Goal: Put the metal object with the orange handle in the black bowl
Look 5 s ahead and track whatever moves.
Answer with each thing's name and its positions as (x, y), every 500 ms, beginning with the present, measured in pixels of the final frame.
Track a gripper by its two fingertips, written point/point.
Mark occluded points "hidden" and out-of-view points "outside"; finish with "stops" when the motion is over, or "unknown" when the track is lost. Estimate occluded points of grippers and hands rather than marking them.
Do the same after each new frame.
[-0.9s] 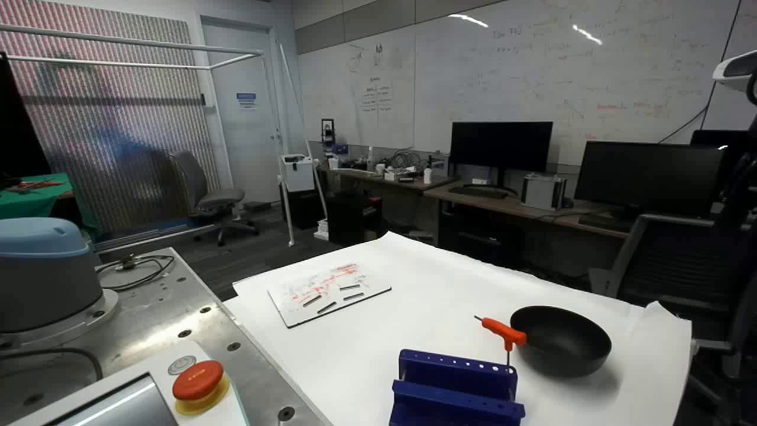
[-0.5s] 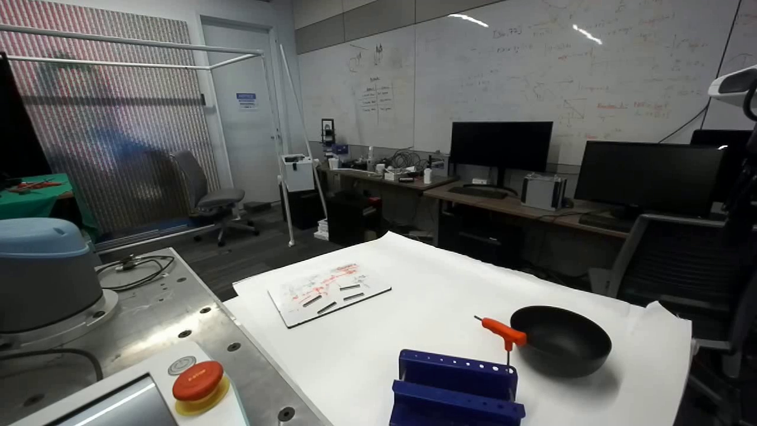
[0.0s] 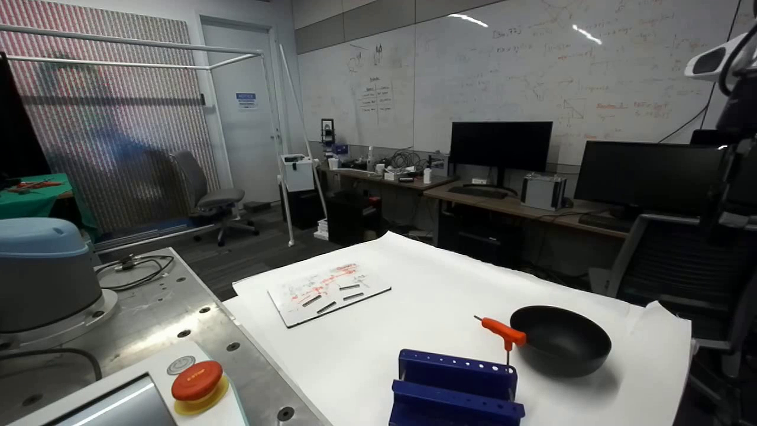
orange-handled hex key: (505, 338) (505, 338) (506, 339) (507, 339) (514, 341) (527, 343) (532, 328) (545, 288) (564, 266) (569, 279) (556, 307)
gripper: (708, 232)/(717, 248) (616, 243)/(597, 265) (536, 284)/(518, 309) (508, 303)/(491, 329) (513, 320)/(503, 337) (515, 333)/(511, 340) (516, 321)/(513, 328) (526, 275)/(523, 281) (554, 241)/(548, 248) (570, 273)/(563, 280) (570, 292)/(555, 308)

